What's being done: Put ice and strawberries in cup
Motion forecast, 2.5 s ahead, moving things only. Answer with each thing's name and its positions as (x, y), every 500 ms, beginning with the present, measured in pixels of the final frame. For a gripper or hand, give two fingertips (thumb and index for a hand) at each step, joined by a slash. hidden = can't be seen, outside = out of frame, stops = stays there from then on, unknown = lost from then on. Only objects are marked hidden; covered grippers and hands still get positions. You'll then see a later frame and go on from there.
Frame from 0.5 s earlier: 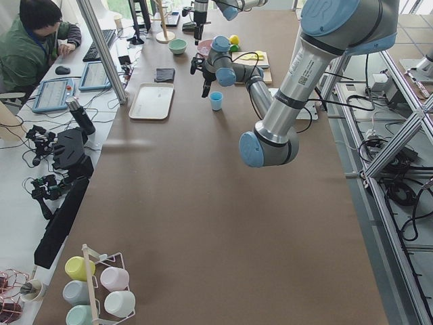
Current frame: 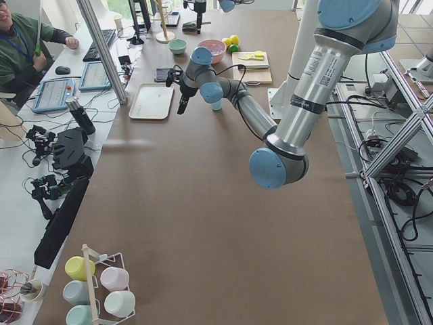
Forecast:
green-handled metal rod: (39, 32) (31, 31) (31, 30) (32, 28) (31, 26) (30, 24)
hand on the left: (39, 53)/(43, 56) (29, 53)/(35, 53) (31, 52)/(36, 50) (33, 50)/(39, 47) (32, 45)/(38, 41) (31, 42)/(38, 37)
hand on the right: (69, 45)/(75, 47) (44, 60)/(49, 62) outside outside outside outside
robot's left gripper: (179, 114)/(183, 100) (164, 134)/(168, 119) (156, 181)/(165, 166) (162, 226)/(172, 204) (170, 241)/(179, 217) (172, 243)/(181, 219)
robot's right gripper: (197, 34)/(198, 28) (200, 22)/(199, 15) (204, 12)/(203, 6) (206, 6)/(206, 0) (203, 5)/outside (203, 5)/outside

